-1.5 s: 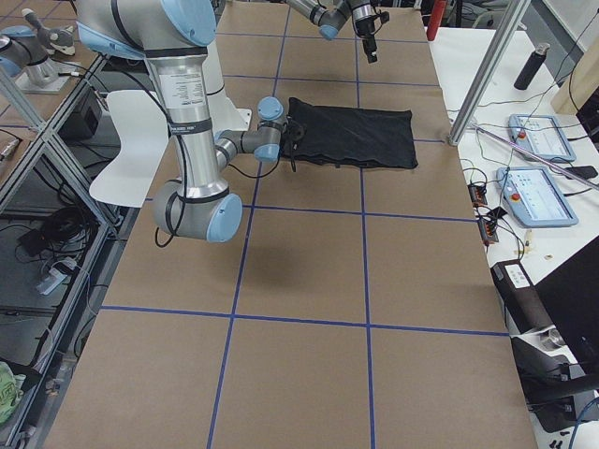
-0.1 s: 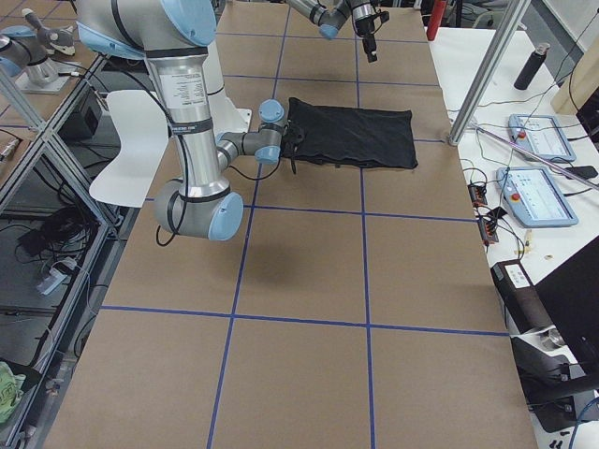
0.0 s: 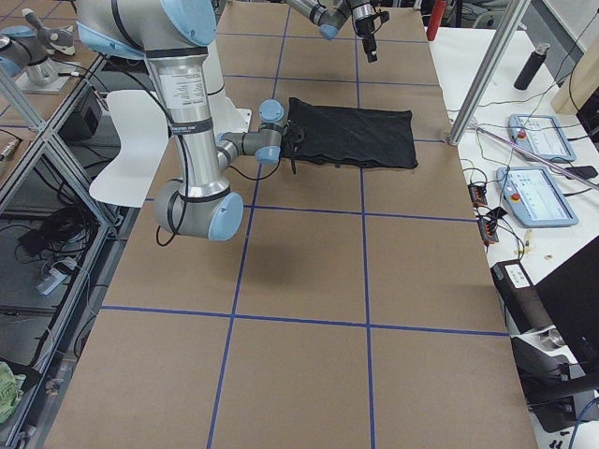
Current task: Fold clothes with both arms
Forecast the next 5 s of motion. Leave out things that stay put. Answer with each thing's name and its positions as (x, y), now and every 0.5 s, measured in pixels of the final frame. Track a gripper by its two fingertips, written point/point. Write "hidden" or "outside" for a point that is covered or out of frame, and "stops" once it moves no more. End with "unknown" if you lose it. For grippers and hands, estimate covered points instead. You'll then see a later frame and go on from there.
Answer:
robot's right gripper: (292, 136)/(283, 154) (294, 134)/(287, 151) (294, 133)/(285, 151) (291, 135)/(282, 153) (291, 135)/(282, 153) (291, 135)/(286, 145) (290, 140)/(289, 143) (294, 135)/(293, 136) (294, 134)/(292, 137) (294, 134)/(287, 147) (292, 133)/(282, 151)

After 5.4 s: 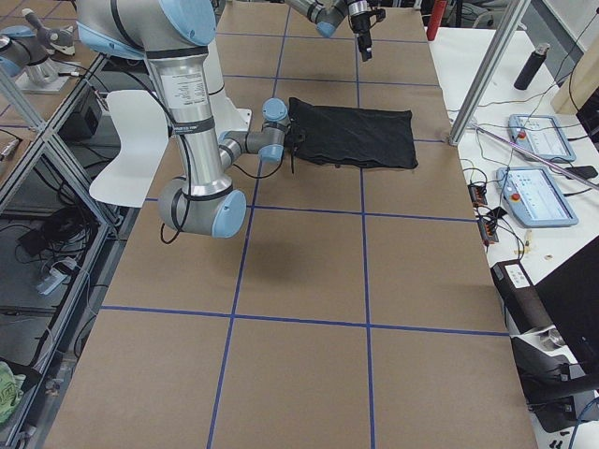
robot's left gripper: (366, 62)/(369, 60) (366, 62)/(369, 60) (366, 62)/(369, 60) (345, 73)/(349, 70) (314, 84)/(318, 83) (304, 96)/(307, 96) (296, 100)/(299, 101) (293, 103)/(295, 104) (292, 106)/(294, 106) (292, 102)/(292, 102) (287, 98)/(287, 98)
robot's right gripper: (292, 134)/(282, 151) (293, 135)/(286, 146) (291, 138)/(291, 139) (292, 136)/(291, 138) (293, 134)/(293, 135) (295, 134)/(294, 136) (296, 135)/(295, 136) (296, 135)/(295, 136) (296, 136)/(295, 137) (294, 137)/(294, 138) (281, 146)/(280, 147)

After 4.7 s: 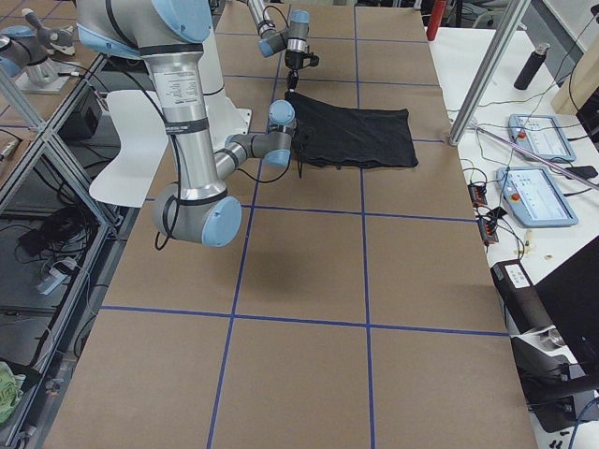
black garment: (350, 135) (348, 135) (346, 136) (344, 137) (353, 137) (359, 138) (363, 137) (365, 137) (367, 137) stops
robot's left gripper: (290, 99)/(290, 99) (282, 100)/(282, 100) (276, 100)/(276, 100) (292, 92)/(292, 91) (333, 94)/(333, 94) (358, 97)/(358, 97) (366, 100)/(366, 100) (370, 101)/(370, 101) (374, 97)/(374, 97) (376, 97)/(377, 97) (379, 100)/(379, 100)
robot's right gripper: (290, 140)/(290, 141) (275, 145)/(275, 146) (273, 139)/(273, 140) (298, 133)/(297, 134) (329, 133)/(329, 134) (356, 134)/(355, 135) (373, 139)/(372, 140) (379, 139)/(379, 140) (387, 133)/(387, 134) (393, 137)/(392, 138) (393, 138)/(393, 139)

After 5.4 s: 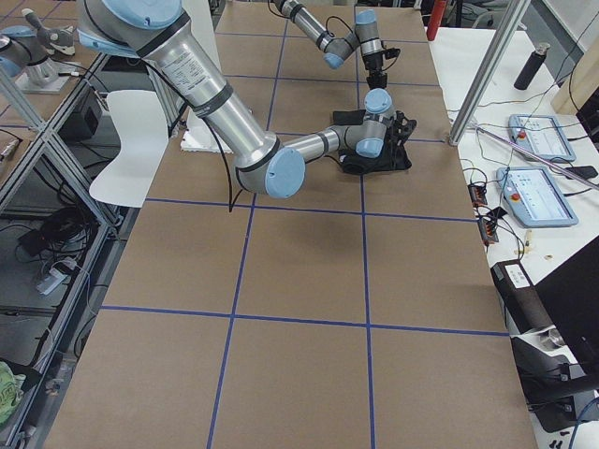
robot's left gripper: (379, 100)/(383, 99) (385, 83)/(394, 82) (383, 61)/(389, 61) (380, 31)/(380, 33) (375, 12)/(371, 19) (368, 0)/(362, 9) outside/(358, 1) outside/(354, 2) outside/(352, 3) outside/(344, 4) outside/(339, 4)
robot's right gripper: (396, 133)/(392, 139) (402, 116)/(389, 135) (405, 111)/(394, 131) (410, 161)/(405, 183) (391, 227)/(394, 251) (371, 263)/(380, 288) (379, 268)/(386, 298) (377, 276)/(382, 308) (363, 277)/(366, 310) (307, 280)/(308, 313) (292, 292)/(292, 326)

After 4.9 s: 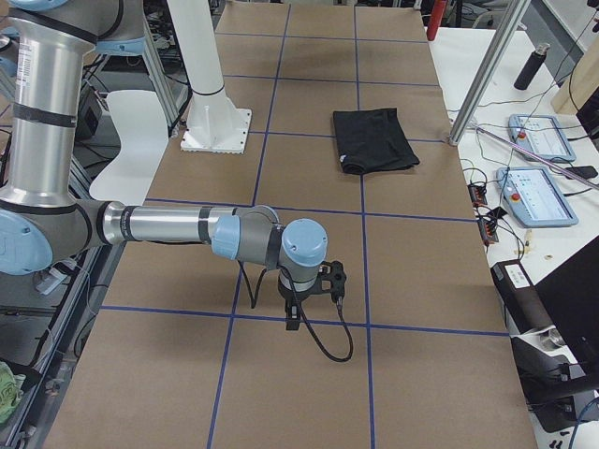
robot's left gripper: outside/(339, 4) outside outside outside outside outside outside stops
robot's right gripper: (291, 289)/(291, 323) (295, 297)/(295, 331) (300, 296)/(299, 330) (301, 292)/(300, 326) (301, 289)/(300, 323) (304, 286)/(304, 320) (310, 280)/(311, 314) stops

